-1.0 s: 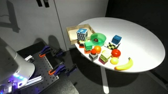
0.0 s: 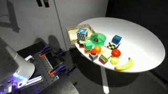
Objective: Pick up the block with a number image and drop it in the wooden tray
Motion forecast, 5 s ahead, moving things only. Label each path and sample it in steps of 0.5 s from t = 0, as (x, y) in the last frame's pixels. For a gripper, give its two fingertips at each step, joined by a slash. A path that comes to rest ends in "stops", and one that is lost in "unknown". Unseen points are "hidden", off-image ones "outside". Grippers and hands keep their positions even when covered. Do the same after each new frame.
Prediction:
gripper: (47, 7)/(41, 7) (47, 7)/(41, 7) (50, 7)/(44, 6) (56, 6)/(50, 4) (64, 7)/(56, 4) (71, 9)/(62, 7) (71, 10)/(62, 8) (73, 11)/(64, 9) (77, 15)/(69, 12) (82, 20)/(73, 18) (83, 25)/(75, 23)

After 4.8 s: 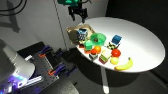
patterned number block: (82, 35) (82, 35) (82, 35) (82, 35) (82, 35) (83, 35) (84, 35) (85, 33) (85, 28) stops
gripper: (83, 23)/(74, 21) (83, 27)/(74, 25) (83, 29)/(75, 27) (84, 29)/(75, 27) (85, 31)/(76, 29) (85, 33)/(76, 32) (85, 34)/(80, 33) (85, 32)/(83, 31) (85, 27)/(84, 26) (86, 24)/(83, 24) (89, 24)/(81, 22)

